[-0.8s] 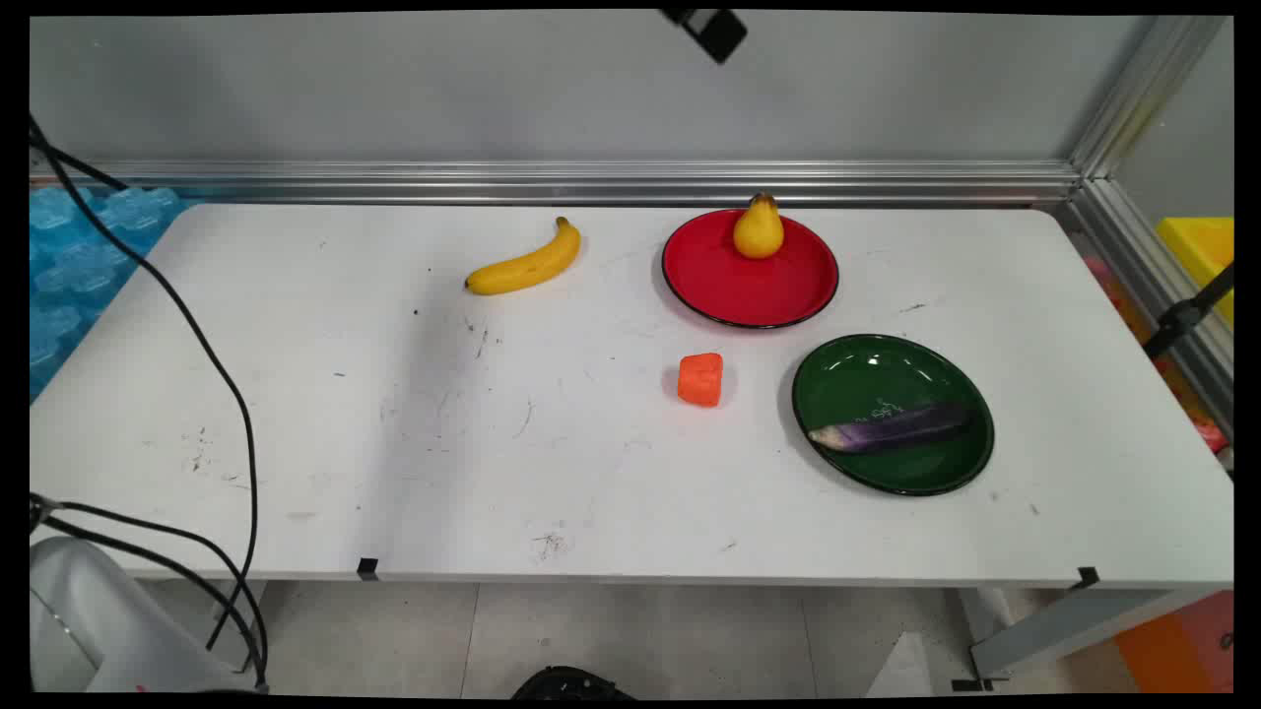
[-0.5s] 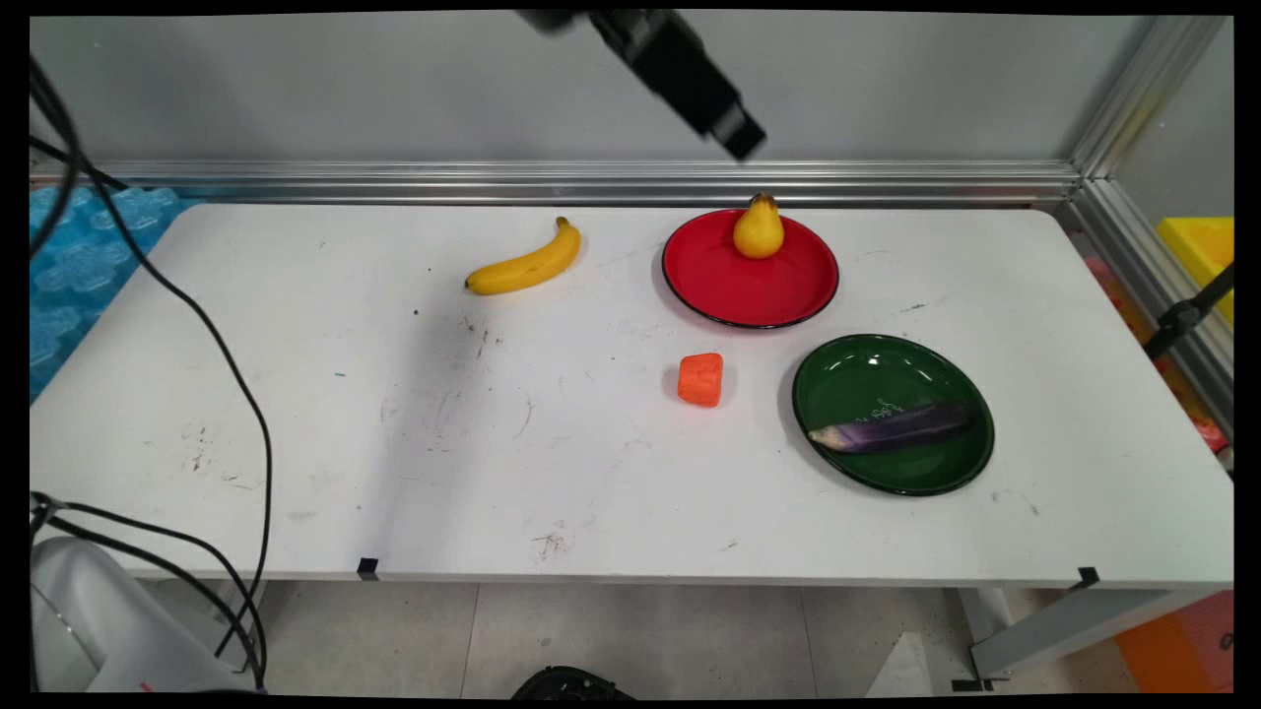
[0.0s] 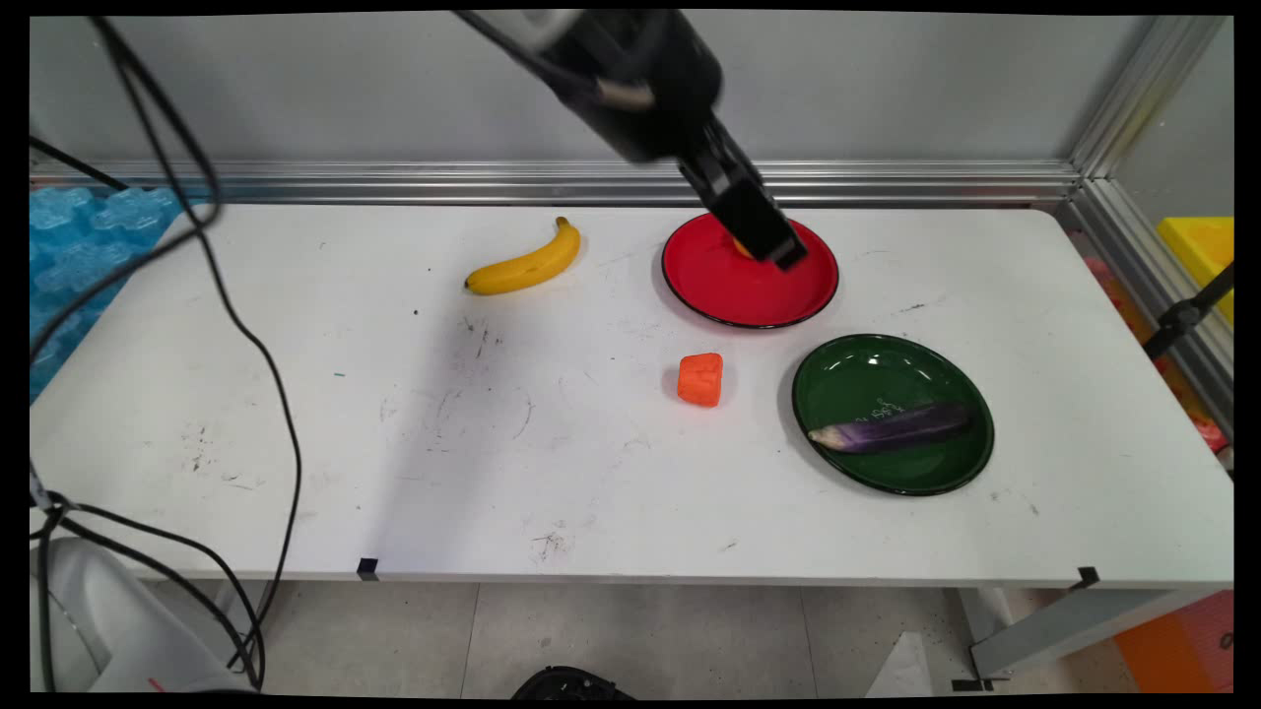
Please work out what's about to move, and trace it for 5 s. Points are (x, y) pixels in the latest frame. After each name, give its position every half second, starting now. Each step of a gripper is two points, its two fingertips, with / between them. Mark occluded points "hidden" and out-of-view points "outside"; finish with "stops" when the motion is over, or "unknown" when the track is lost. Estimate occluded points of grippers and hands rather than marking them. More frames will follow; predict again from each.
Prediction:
purple eggplant: (895, 427) (895, 427) (895, 427) (895, 427) (895, 427) (893, 429) (898, 422) (892, 401) (826, 392) (740, 402) (695, 432)
robot gripper: (794, 262)/(770, 213) (838, 336)/(811, 277) (885, 400)/(853, 337) (902, 434)/(872, 370) (918, 469)/(889, 402) (912, 453)/(894, 414) (915, 440)/(901, 410) (908, 418)/(896, 389) (832, 412)/(828, 380) (732, 422)/(737, 389) (677, 447)/(687, 415)

